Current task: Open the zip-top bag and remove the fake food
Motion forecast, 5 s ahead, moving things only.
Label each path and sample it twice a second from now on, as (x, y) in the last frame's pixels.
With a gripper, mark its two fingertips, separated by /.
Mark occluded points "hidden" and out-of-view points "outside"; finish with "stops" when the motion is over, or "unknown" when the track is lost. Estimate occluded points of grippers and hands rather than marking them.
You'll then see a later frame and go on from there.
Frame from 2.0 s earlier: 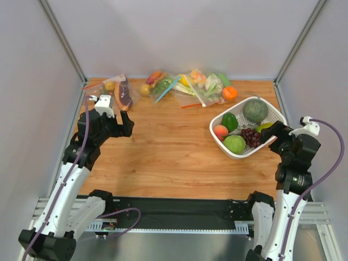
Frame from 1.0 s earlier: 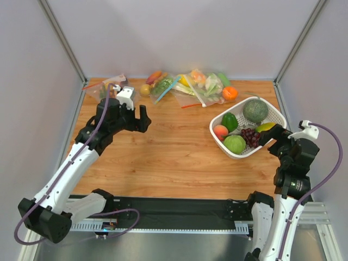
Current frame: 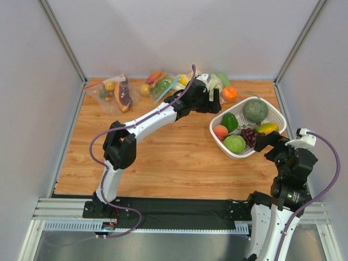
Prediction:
polka-dot zip-top bag: (211, 89) (211, 89) (211, 89) (211, 89) (211, 89) (209, 90) (182, 86) (160, 106) (151, 144) (162, 154) (166, 163)
fake orange: (229, 93) (229, 93) (229, 93) (229, 93) (228, 95) (222, 100) (192, 101) (174, 118) (161, 161) (166, 177) (164, 187)
fake cauliflower: (213, 85) (213, 85) (213, 85) (213, 85) (212, 86) (210, 87) (172, 87) (151, 105) (146, 143) (161, 152) (167, 159)
fake green gourd: (224, 81) (224, 81) (224, 81) (224, 81) (223, 83) (218, 88) (178, 100) (156, 114) (153, 148) (167, 161) (172, 173)
robot's left gripper: (204, 106)/(220, 107) (203, 104)/(218, 104) (200, 106)/(215, 105) (199, 108)/(212, 105) (208, 102)/(208, 102) (207, 91)/(207, 91) (185, 43)/(185, 43) (153, 82)/(153, 82) (146, 143)/(146, 143) (159, 136)/(159, 136) (160, 155)/(160, 155)
robot's right gripper: (258, 135)/(277, 144) (257, 136)/(276, 144) (257, 136)/(275, 144) (256, 136)/(274, 144) (255, 136)/(273, 144) (255, 137)/(274, 144) (254, 137)/(273, 144) (253, 137)/(272, 143) (252, 137)/(271, 143) (244, 139)/(262, 141) (230, 139)/(243, 135)

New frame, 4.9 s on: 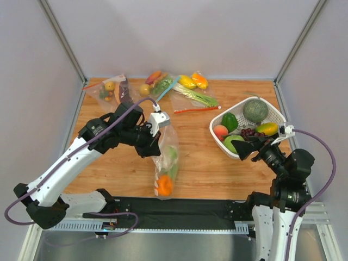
polka-dot zip-top bag: (166, 162) (165, 168) (165, 172) (164, 174) (162, 177) (158, 184) (159, 188) (164, 185) (168, 183) (174, 178) (181, 170)
fake orange: (164, 186) (163, 191) (161, 194) (160, 196) (156, 197) (150, 202) (146, 202) (151, 197) (157, 194) (158, 185) (160, 171)
fake cauliflower: (167, 158) (167, 163) (166, 168) (165, 172) (163, 176) (161, 183) (163, 186) (170, 182) (175, 180) (180, 180) (185, 176)
fake green gourd: (172, 172) (172, 177) (171, 181) (171, 185) (169, 188) (166, 194) (165, 199) (172, 197) (178, 194) (176, 193) (174, 188)
robot's left gripper: (160, 153)/(160, 153) (160, 167)/(160, 167) (157, 182)/(157, 182) (158, 186)/(158, 186) (151, 189)/(151, 189) (145, 187)/(145, 187) (150, 176)/(151, 181) (150, 160)/(154, 179) (154, 157)/(161, 175) (167, 158)/(167, 158) (175, 149)/(175, 149)
robot's right gripper: (232, 139)/(246, 136) (190, 163)/(198, 147) (167, 169)/(171, 147) (163, 174)/(164, 149) (157, 188)/(155, 164) (152, 183)/(151, 174) (157, 184)/(157, 183) (173, 170)/(173, 170) (176, 173)/(176, 173) (181, 173)/(182, 170) (199, 163)/(211, 145)

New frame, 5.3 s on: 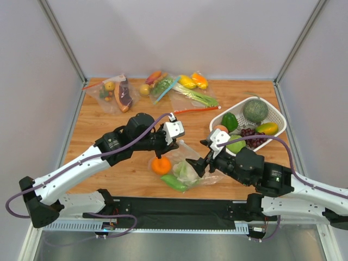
fake orange: (161, 165) (161, 165) (161, 166) (161, 166) (162, 166) (161, 168) (161, 170) (162, 171) (162, 172) (162, 176) (163, 169)
fake green gourd: (174, 183) (174, 183) (174, 183) (174, 183) (174, 183) (174, 185) (175, 187) (175, 188) (176, 189) (177, 190) (176, 187)
robot's left gripper: (179, 147)/(179, 147) (180, 149)/(180, 149) (180, 150)/(180, 150) (180, 151)/(180, 151) (180, 151)/(180, 151) (181, 152)/(182, 160) (184, 158)/(184, 159) (183, 154)/(183, 154) (182, 151)/(182, 151) (182, 151)/(182, 151) (180, 148)/(180, 148)
robot's right gripper: (187, 158)/(200, 142) (181, 147)/(192, 135) (181, 145)/(191, 134) (178, 149)/(187, 139) (181, 146)/(182, 145) (183, 146)/(184, 145) (181, 149)/(182, 148) (184, 151)/(185, 150) (184, 153)/(185, 152) (189, 154)/(190, 153) (193, 156)/(194, 155)

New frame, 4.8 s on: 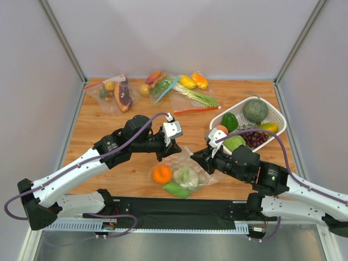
polka-dot zip-top bag: (184, 173) (186, 169) (184, 160) (177, 154) (174, 150) (174, 147) (173, 149) (177, 156) stops
fake orange: (162, 175) (165, 163) (167, 154) (162, 150) (159, 148) (157, 145) (156, 162) (161, 168) (166, 178) stops
fake cauliflower: (186, 177) (187, 175) (188, 168) (183, 161) (180, 157) (177, 154) (176, 152) (181, 158) (179, 162) stops
fake green gourd: (177, 190) (174, 183) (176, 174) (172, 170) (170, 167) (168, 163) (174, 168) (179, 173) (183, 176) stops
robot's left gripper: (181, 150)/(181, 150) (177, 144)/(177, 144) (170, 134)/(170, 134) (160, 127)/(160, 127) (153, 123)/(153, 123) (154, 124)/(154, 124) (169, 136)/(169, 136) (173, 144)/(173, 144) stops
robot's right gripper: (191, 155)/(192, 154) (195, 157)/(196, 156) (197, 158)/(198, 157) (201, 159)/(201, 158) (205, 160)/(205, 159) (205, 163)/(210, 157) (201, 159)/(215, 145) (194, 141)/(209, 128) (193, 138)/(207, 124) (185, 146)/(192, 133) (180, 150)/(184, 138)

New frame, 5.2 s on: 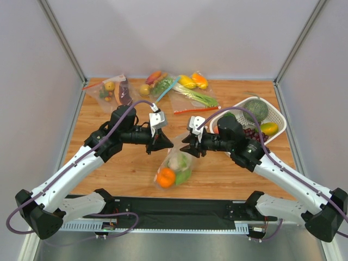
polka-dot zip-top bag: (178, 158) (179, 158) (179, 158) (178, 160) (178, 161) (178, 161) (178, 160) (177, 162) (178, 161) (184, 155) (189, 146)
fake orange: (166, 177) (166, 177) (166, 177) (165, 177) (165, 177) (165, 177) (165, 177) (165, 177) (163, 174) (165, 160) (175, 140)
fake cauliflower: (179, 162) (179, 162) (180, 162) (180, 162) (180, 162) (180, 162) (179, 162) (180, 162) (181, 161) (186, 160) (193, 154)
fake green gourd: (182, 176) (182, 176) (182, 176) (182, 176) (182, 176) (182, 176) (182, 176) (181, 176) (180, 176) (179, 171) (183, 160)
robot's left gripper: (174, 146)/(174, 146) (174, 146)/(174, 146) (174, 146)/(174, 146) (174, 146)/(174, 146) (174, 146)/(174, 146) (174, 146)/(174, 146) (174, 146)/(174, 146) (174, 146)/(174, 146) (174, 147)/(174, 147) (171, 138)/(173, 145) (164, 127)/(170, 136)
robot's right gripper: (180, 148)/(182, 141) (190, 140)/(193, 132) (190, 124)/(194, 117) (187, 132)/(191, 123) (188, 135)/(193, 124) (190, 133)/(195, 122) (189, 134)/(194, 123) (185, 140)/(189, 127) (185, 137)/(185, 135) (189, 133)/(189, 133) (191, 125)/(191, 125)

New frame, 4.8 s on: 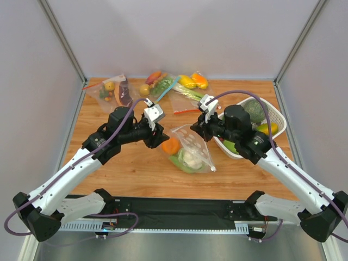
fake orange: (171, 145) (179, 136) (178, 136) (177, 139) (175, 133) (177, 134) (178, 138) (177, 141) (177, 141) (177, 142) (177, 145)
fake cauliflower: (191, 158) (194, 152) (191, 155) (187, 157) (185, 151) (187, 150) (185, 155) (184, 158) (184, 159) stops
fake green gourd: (181, 164) (184, 157) (182, 160) (180, 161) (177, 155) (176, 155) (173, 160) (171, 162) stops
robot's left gripper: (164, 129)/(170, 137) (170, 131)/(176, 140) (176, 135)/(182, 142) (178, 137)/(178, 137) (174, 134)/(174, 134) (175, 138)/(175, 138) (176, 139)/(176, 139) (176, 139)/(176, 139) (176, 139)/(176, 139) (176, 140)/(176, 140) (179, 142)/(179, 142)
robot's right gripper: (191, 126)/(191, 126) (188, 126)/(189, 126) (183, 130)/(183, 130) (181, 133)/(181, 133) (197, 122)/(197, 122) (209, 125)/(210, 125) (205, 130)/(215, 128) (183, 133)/(192, 128) (175, 141)/(184, 137) (178, 149)/(187, 146) (177, 152)/(188, 148)

